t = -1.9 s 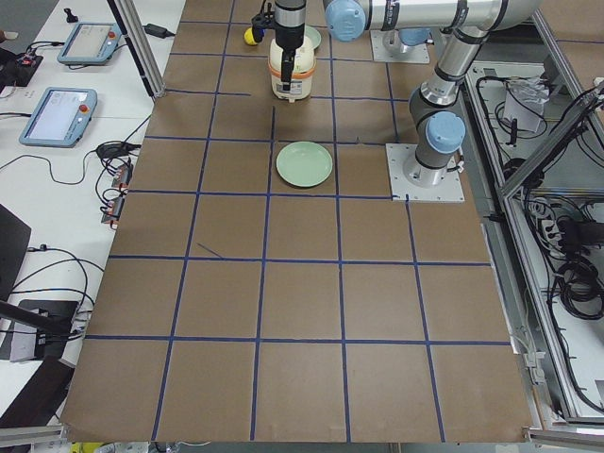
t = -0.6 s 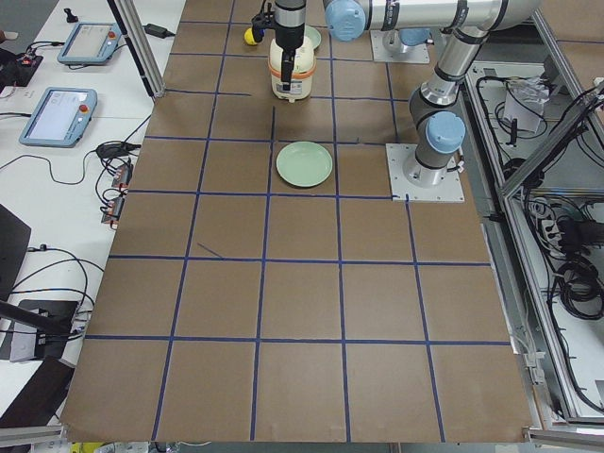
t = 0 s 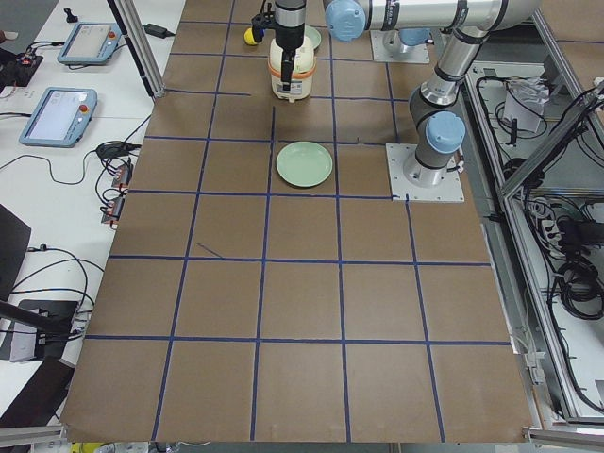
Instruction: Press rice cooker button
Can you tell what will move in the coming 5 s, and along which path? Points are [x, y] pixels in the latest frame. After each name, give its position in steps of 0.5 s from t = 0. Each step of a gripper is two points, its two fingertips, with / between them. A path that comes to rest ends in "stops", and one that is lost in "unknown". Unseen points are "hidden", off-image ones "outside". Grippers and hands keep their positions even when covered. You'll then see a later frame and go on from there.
robot's right gripper: outside outside outside outside [291, 17]/[291, 17] [291, 24]/[291, 24] [289, 27]/[289, 27] [290, 34]/[290, 34] [286, 36]/[286, 36] stops

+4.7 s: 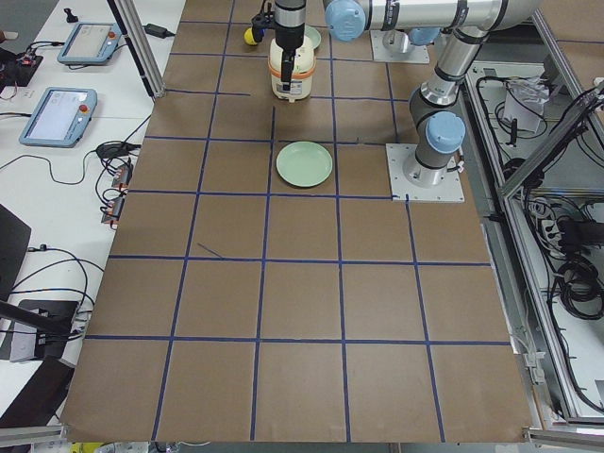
cream rice cooker lid: [292, 54] [292, 54] [292, 54] [292, 54] [292, 54] [292, 54] [291, 52] [291, 50] [291, 47] [291, 44] [291, 42]
robot's right gripper: [286, 36]/[286, 36] [287, 37]/[287, 37] [287, 37]/[287, 37] [287, 38]/[287, 38] [288, 38]/[288, 38] [289, 39]/[289, 39] [289, 40]/[289, 40] [288, 39]/[288, 39] [284, 31]/[284, 31] [282, 13]/[282, 13] outside

